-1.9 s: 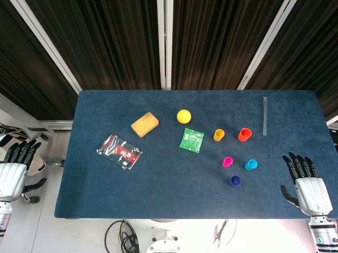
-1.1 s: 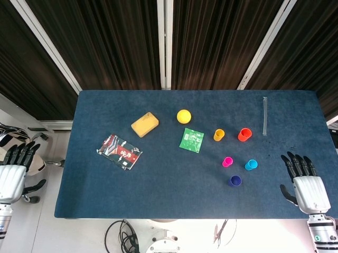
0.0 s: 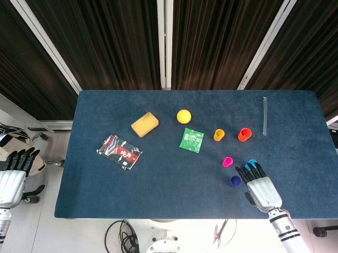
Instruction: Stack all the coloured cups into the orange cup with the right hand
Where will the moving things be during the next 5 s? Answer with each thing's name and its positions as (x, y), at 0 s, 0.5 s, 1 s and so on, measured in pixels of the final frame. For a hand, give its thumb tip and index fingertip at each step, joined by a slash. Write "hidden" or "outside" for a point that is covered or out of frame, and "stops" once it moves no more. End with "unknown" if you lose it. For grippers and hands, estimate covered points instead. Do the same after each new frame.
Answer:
dark blue cup: (234, 181) (234, 181) (234, 181) (235, 180) (244, 155) (247, 134) (246, 127) (246, 130) (247, 132) hidden hidden
right robot hand: (246, 193)/(236, 167) (240, 191)/(231, 171) (237, 189)/(229, 174) (236, 186)/(231, 175) (245, 161)/(241, 149) (248, 139)/(245, 128) (246, 132)/(244, 121) (247, 135)/(245, 125) (248, 137)/(245, 123) (239, 140)/(233, 116) (227, 141)/(219, 116)

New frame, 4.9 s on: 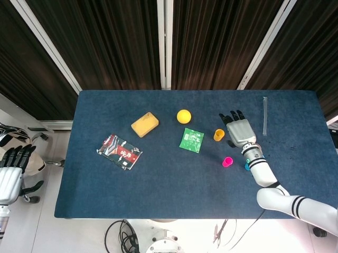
yellow cup: (219, 135) (219, 135) (219, 135) (226, 129) (243, 124) (247, 130) (247, 131) (245, 134) stops
left robot hand: (43, 181)/(35, 147) (44, 183)/(38, 148) (45, 184)/(39, 149) (46, 184)/(39, 149) (46, 182)/(41, 147) (46, 182)/(40, 147) (46, 182)/(40, 147) (47, 182)/(41, 147) (50, 183)/(45, 149) stops
right robot hand: (228, 141)/(220, 114) (223, 141)/(217, 122) (220, 140)/(216, 128) (227, 134)/(224, 123) (243, 130)/(242, 119) (248, 134)/(245, 124) (248, 135)/(246, 125) (250, 139)/(244, 112) (258, 171)/(247, 144) (257, 174)/(248, 151) (256, 172)/(249, 156)

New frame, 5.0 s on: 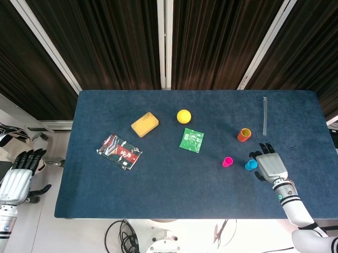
light blue cup: (251, 165) (251, 165) (251, 165) (253, 151) (253, 136) (249, 131) (246, 132) hidden (245, 133) stops
right robot hand: (256, 172)/(249, 156) (252, 171)/(247, 158) (251, 170)/(247, 159) (253, 156)/(250, 146) (252, 141)/(250, 131) (248, 136)/(246, 126) (244, 136)/(241, 122) (230, 147)/(224, 130) (231, 166)/(222, 149) (229, 168)/(222, 152) (228, 169)/(221, 155)

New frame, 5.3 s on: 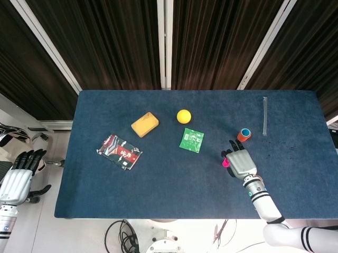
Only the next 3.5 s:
pink cup: (228, 162) (228, 162) (228, 161) (234, 147) (244, 133) (249, 130) (246, 131) (245, 133)
right robot hand: (228, 168)/(222, 156) (227, 167)/(222, 157) (227, 166)/(223, 157) (234, 152)/(231, 143) (243, 137)/(241, 128) (248, 134)/(246, 125) (248, 136)/(247, 123) (260, 141)/(259, 113)

